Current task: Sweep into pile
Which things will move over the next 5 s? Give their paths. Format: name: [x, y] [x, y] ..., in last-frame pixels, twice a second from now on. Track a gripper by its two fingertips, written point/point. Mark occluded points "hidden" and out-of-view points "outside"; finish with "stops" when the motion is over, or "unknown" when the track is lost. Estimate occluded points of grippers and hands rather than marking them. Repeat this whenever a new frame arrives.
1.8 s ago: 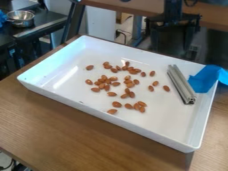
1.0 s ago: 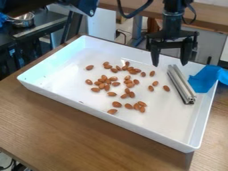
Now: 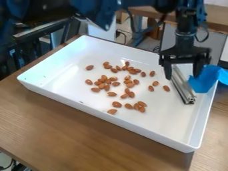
silver aluminum bar: [182, 84] [182, 84] [182, 85] [181, 86] [165, 85] [132, 80] [96, 79] [70, 80] [95, 71] [143, 70] [152, 85]
brown almonds: [123, 84] [123, 84] [123, 84] [123, 84] [123, 84] [116, 84] [98, 84] [83, 84] [80, 84] stops
black robot gripper: [169, 80]/[196, 78] [172, 85]/[199, 85] [176, 85]/[194, 86] [176, 86]/[190, 86] [159, 87]/[173, 85] [126, 82]/[140, 81] [90, 81]/[104, 79] [65, 84]/[79, 82] [89, 74]/[103, 72] [136, 72]/[151, 69] [145, 86]/[160, 85]

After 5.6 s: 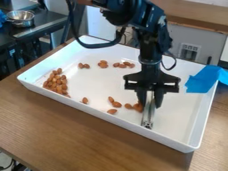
silver aluminum bar: [149, 107] [128, 102] [108, 96] [88, 90] [69, 84] [113, 73] [134, 75] [139, 76] [135, 73] [129, 69] [123, 65]
brown almonds: [80, 84] [78, 83] [75, 82] [71, 81] [67, 81] [68, 81] [68, 81] [68, 81] [68, 80] [68, 78] [68, 77]
black robot gripper: [143, 106]/[158, 107] [122, 100]/[136, 103] [102, 94]/[115, 98] [83, 87]/[95, 91] [64, 80]/[76, 85] [108, 70]/[121, 73] [128, 73]/[141, 75] [134, 76]/[146, 78] [129, 73]/[141, 74] [123, 69]/[135, 68] [118, 65]/[129, 63]

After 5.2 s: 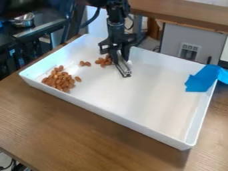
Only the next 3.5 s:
silver aluminum bar: [121, 63] [112, 65] [97, 67] [79, 71] [76, 75] [103, 66] [134, 76] [166, 85]
brown almonds: [68, 76] [66, 76] [64, 78] [60, 81] [57, 85] stops
black robot gripper: [115, 64]/[126, 61] [106, 66]/[115, 62] [92, 69]/[100, 64] [74, 74]/[84, 69] [69, 77]/[81, 73] [96, 68]/[108, 66] [126, 76]/[140, 75] [157, 83]/[173, 84]

